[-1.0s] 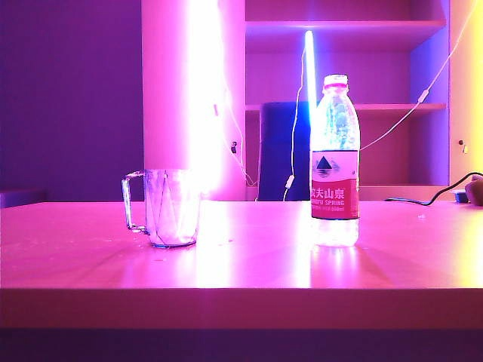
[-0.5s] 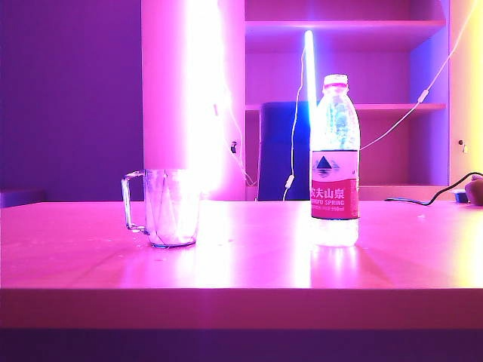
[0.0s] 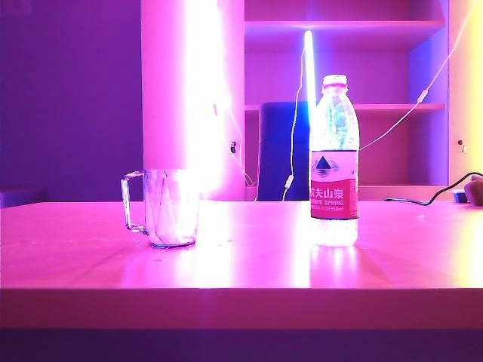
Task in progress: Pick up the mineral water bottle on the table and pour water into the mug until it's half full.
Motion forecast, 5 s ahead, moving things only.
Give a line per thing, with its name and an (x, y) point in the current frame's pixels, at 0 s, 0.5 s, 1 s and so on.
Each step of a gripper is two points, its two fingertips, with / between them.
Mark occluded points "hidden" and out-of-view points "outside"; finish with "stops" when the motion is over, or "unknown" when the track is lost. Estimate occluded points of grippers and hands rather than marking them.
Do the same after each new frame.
clear water bottle with red label: (335, 162) (335, 162) (335, 162) (331, 152) (323, 126) (291, 129) (263, 139) (273, 127) (270, 120) (267, 120) (282, 143)
robot's left gripper: outside (31, 51)/(31, 51) (25, 76)/(25, 76) (21, 82)/(21, 82) (16, 87)/(16, 87) (12, 68)/(12, 68) (6, 68)/(6, 68) stops
robot's right gripper: outside (401, 63)/(428, 75) (332, 166)/(376, 166) (298, 166)/(338, 169) (306, 155)/(322, 154) (269, 130)/(279, 117) (264, 160)/(264, 142) (277, 143)/(274, 125) (276, 137)/(271, 119) (272, 137)/(268, 119) (255, 164)/(273, 153)

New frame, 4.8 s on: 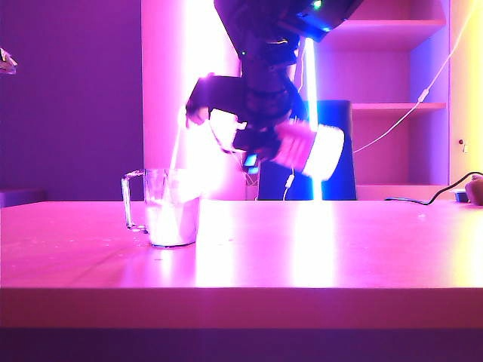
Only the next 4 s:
clear water bottle with red label: (263, 136) (311, 153) (332, 161) stops
robot's left gripper: (6, 68)/(6, 68) (3, 83)/(3, 83) (3, 83)/(3, 83) outside outside outside outside stops
robot's right gripper: (261, 156)/(267, 139) (293, 172)/(315, 172) (294, 183)/(343, 184) (335, 167)/(389, 170) (379, 69)/(437, 81) (389, 19)/(389, 20) (382, 17)/(385, 22) outside outside

